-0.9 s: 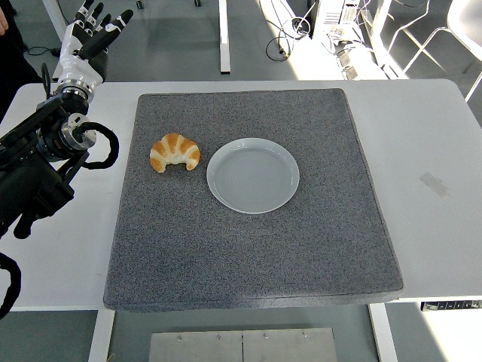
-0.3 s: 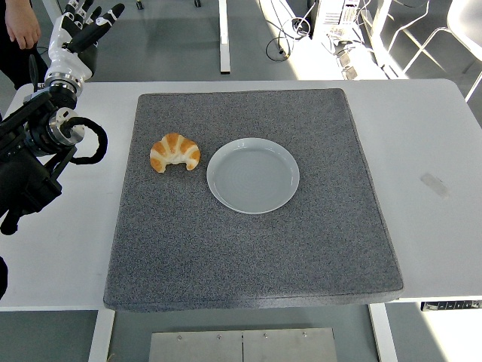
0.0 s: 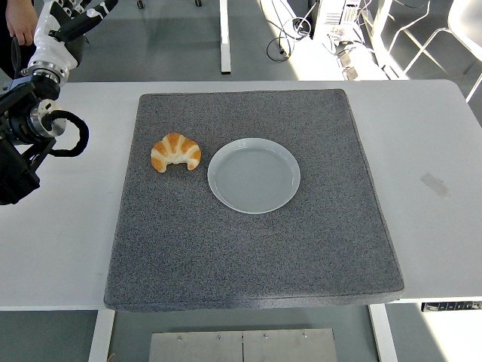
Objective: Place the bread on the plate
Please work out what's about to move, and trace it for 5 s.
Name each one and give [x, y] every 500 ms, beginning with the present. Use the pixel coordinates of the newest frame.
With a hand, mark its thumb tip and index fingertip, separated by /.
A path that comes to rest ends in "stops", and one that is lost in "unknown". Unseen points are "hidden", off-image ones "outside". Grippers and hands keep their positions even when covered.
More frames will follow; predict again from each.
croissant: [175, 152] [175, 152] [175, 152] [175, 152] [175, 152] [175, 152] [175, 152] [175, 154] [175, 155] [178, 130] [201, 104]
white and black robot hand: [115, 0]/[74, 0] [119, 14]/[79, 3] [154, 59]/[137, 14] [175, 105]/[177, 46] [178, 140]/[191, 85] [173, 159]/[193, 108] [169, 167]/[190, 123] [176, 166]/[194, 136] [177, 164]/[193, 141] [182, 136]/[196, 115] [205, 110]/[218, 88]
human hand: [35, 34]/[29, 44] outside [47, 27]/[43, 35] stops

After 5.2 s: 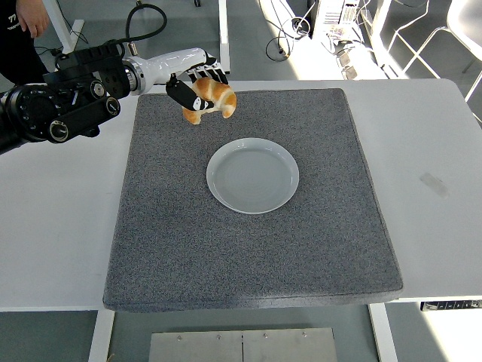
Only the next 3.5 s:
croissant: [209, 99] [259, 128] [253, 151] [248, 164] stops
white and black robot hand: [213, 105]/[227, 82] [263, 135]/[279, 113] [256, 158]/[272, 138] [251, 171]/[267, 153] [260, 159]/[273, 122] [246, 90]/[233, 46] [188, 19]/[146, 0] [133, 9]/[90, 0]

